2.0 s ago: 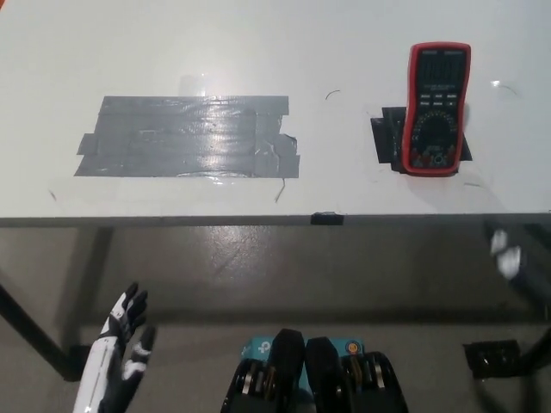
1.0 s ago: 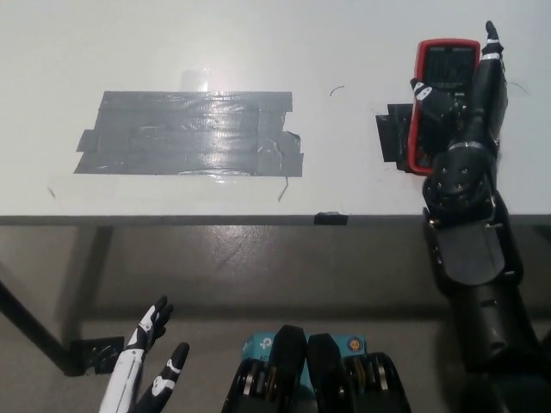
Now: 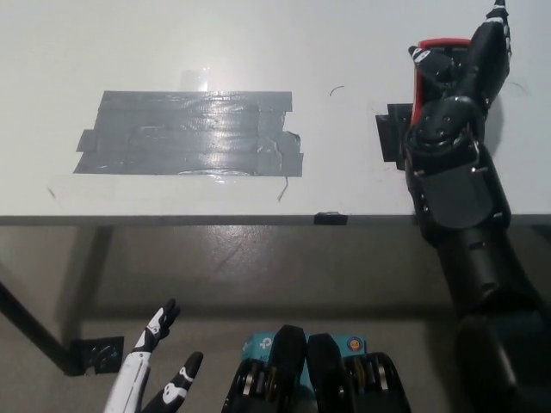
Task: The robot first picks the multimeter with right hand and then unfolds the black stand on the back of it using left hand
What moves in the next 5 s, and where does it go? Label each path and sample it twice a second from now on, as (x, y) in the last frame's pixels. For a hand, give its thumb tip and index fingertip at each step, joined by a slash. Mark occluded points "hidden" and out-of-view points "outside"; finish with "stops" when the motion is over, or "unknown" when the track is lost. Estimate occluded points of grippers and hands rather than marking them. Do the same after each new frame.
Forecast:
red multimeter: (444, 108) (444, 108) (444, 108) (445, 107) (445, 107) (445, 107) (450, 107) (449, 103) (446, 106) (447, 127) (458, 133)
left robot hand: (199, 354)/(173, 301) (201, 355)/(174, 301) (201, 355)/(173, 301) (202, 356)/(174, 301) (203, 356)/(175, 299) (205, 351)/(177, 294) (206, 344)/(178, 286) (204, 341)/(177, 284) (200, 335)/(175, 277) (192, 320)/(174, 255) (183, 248)/(181, 155)
right robot hand: (412, 48)/(501, 0) (407, 42)/(494, 2) (408, 60)/(486, 12) (413, 58)/(493, 15) (410, 66)/(487, 34) (415, 65)/(490, 47) (429, 61)/(499, 60) (439, 54)/(503, 66) (456, 54)/(502, 82) (474, 77)/(498, 103) (498, 84)/(485, 103)

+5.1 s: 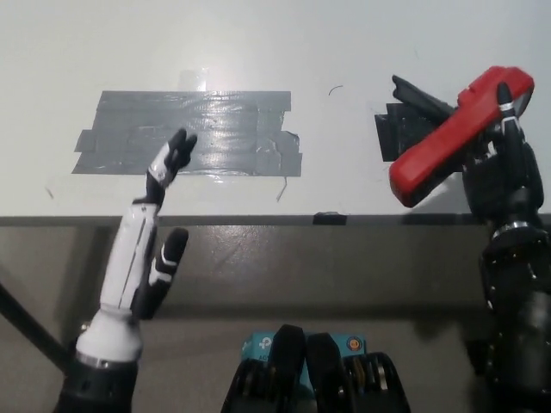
red multimeter: (461, 133) (422, 119) (395, 150) (430, 161) (447, 165) (447, 180) (442, 197) (442, 203) (446, 200) (473, 166) (488, 141)
left robot hand: (181, 231)/(182, 132) (177, 188)/(188, 56) (175, 212)/(193, 21) (152, 319)/(169, 36) (157, 381)/(200, 66) (199, 376)/(261, 74) (236, 341)/(294, 84) (244, 345)/(300, 107) (234, 382)/(294, 135) (272, 409)/(260, 337) (254, 406)/(303, 241)
right robot hand: (503, 85)/(482, 102) (473, 55)/(432, 38) (452, 75)/(388, 12) (495, 88)/(418, 17) (507, 94)/(433, 22) (502, 109)/(433, 37) (498, 127)/(423, 48) (498, 136)/(418, 50) (501, 136)/(420, 48) (542, 96)/(460, 16) (549, 65)/(498, 0)

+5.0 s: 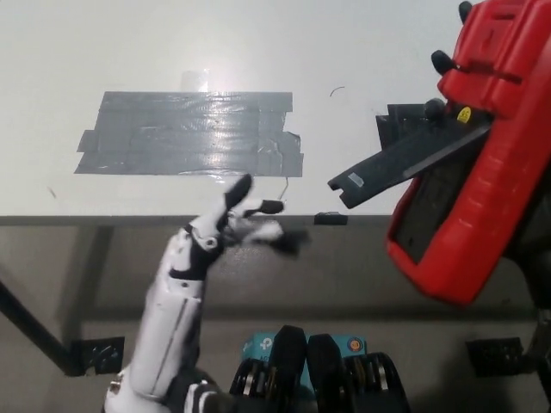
red multimeter: (488, 141) (455, 169) (447, 172) (451, 170) (460, 173) (467, 170) (476, 151) (488, 91) (481, 90) (462, 130) (453, 112)
left robot hand: (254, 406)/(303, 241) (159, 411)/(103, 54) (297, 411)/(356, 158) (317, 411)/(363, 164) (329, 411)/(357, 159) (332, 411)/(354, 206) (319, 411)/(311, 357) (295, 411)/(305, 344) (266, 411)/(286, 258) (249, 411)/(264, 267) (242, 411)/(250, 266)
right robot hand: (549, 65)/(498, 0) (531, 89)/(455, 40) (521, 94)/(448, 46) (529, 92)/(455, 43) (541, 94)/(464, 38) (549, 94)/(475, 30) (549, 75)/(491, 14) (546, 12)/(509, 5) (507, 27)/(510, 39) (446, 79)/(503, 87) (425, 69)/(487, 55)

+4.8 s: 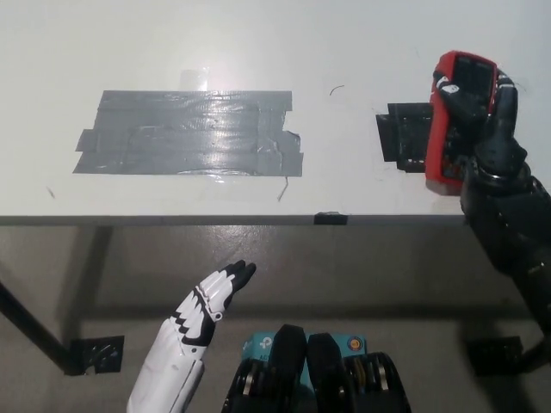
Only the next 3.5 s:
red multimeter: (462, 120) (434, 95) (390, 100) (384, 102) stops
left robot hand: (243, 411)/(253, 267) (240, 411)/(243, 264) (236, 404)/(224, 256) (230, 373)/(218, 224) (233, 347)/(222, 202) (218, 305)/(208, 181) (171, 289)/(166, 196) (153, 346)/(154, 278)
right robot hand: (437, 74)/(499, 71) (401, 60)/(463, 22) (388, 134)/(422, 81) (400, 79)/(435, 12) (401, 49)/(457, 0) (400, 133)/(451, 15) (407, 230)/(469, 101) (404, 318)/(446, 240)

